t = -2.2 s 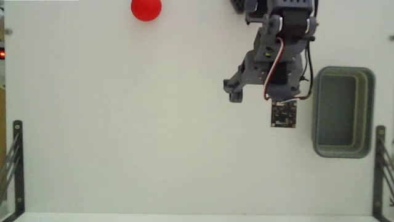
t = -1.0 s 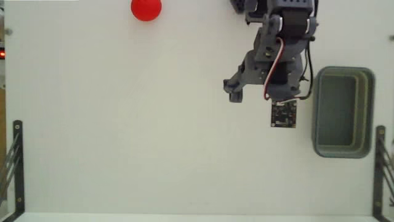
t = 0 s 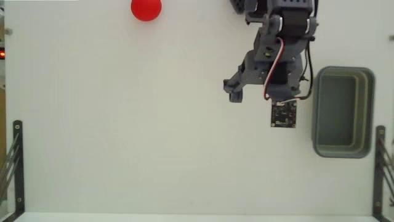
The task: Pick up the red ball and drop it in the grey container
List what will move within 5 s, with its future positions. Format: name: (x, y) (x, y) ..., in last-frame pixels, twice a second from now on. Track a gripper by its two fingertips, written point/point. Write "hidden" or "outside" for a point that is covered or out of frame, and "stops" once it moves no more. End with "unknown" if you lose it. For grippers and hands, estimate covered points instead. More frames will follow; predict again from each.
gripper: (268, 95)/(267, 45) (261, 94)/(264, 45) (239, 90)/(253, 44) (218, 82)/(243, 40) (199, 69)/(233, 35) (183, 53)/(224, 27) (170, 34)/(218, 19) (162, 12)/(213, 8) (160, 6)/(212, 6) stops

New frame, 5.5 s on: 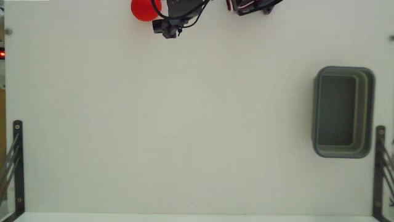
gripper: (159, 3)/(211, 4) (159, 3)/(211, 4) outside/(211, 2) outside/(211, 2) outside/(210, 0) outside/(210, 0) outside/(210, 0) outside/(202, 2) outside/(195, 4) stops

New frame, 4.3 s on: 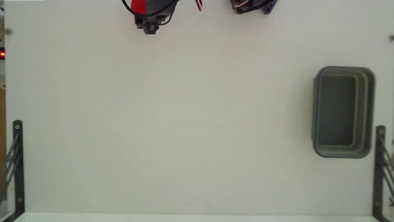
gripper: (139, 0)/(193, 4) (139, 0)/(193, 4) (136, 0)/(189, 5) (137, 3)/(189, 7) (139, 5)/(189, 9) (140, 6)/(189, 10) (140, 7)/(188, 11) (141, 8)/(188, 12) (141, 8)/(188, 12) (141, 8)/(186, 12) (141, 9)/(185, 12)

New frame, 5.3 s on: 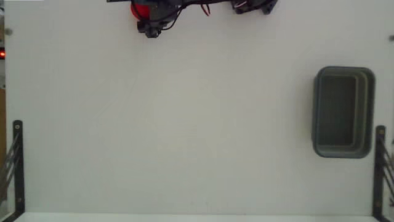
gripper: (140, 9)/(183, 12) (140, 9)/(181, 12) (140, 9)/(179, 12) (140, 9)/(177, 12) (139, 10)/(174, 12) (139, 10)/(172, 12) (139, 10)/(170, 12) (139, 10)/(168, 12) (139, 10)/(165, 12) stops

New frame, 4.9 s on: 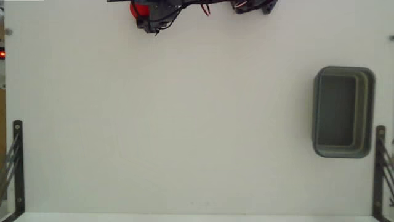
red ball: (145, 6) (147, 4) (141, 2) (134, 0) (128, 0) (126, 0) hidden hidden (224, 136) (284, 140) (334, 130)
gripper: (138, 10)/(164, 12) (141, 9)/(167, 11) (135, 4)/(163, 6) outside/(159, 1) outside outside (125, 20)/(156, 17) (151, 82)/(176, 66) (215, 136)/(226, 109) (293, 149)/(288, 120) (352, 134)/(335, 108)

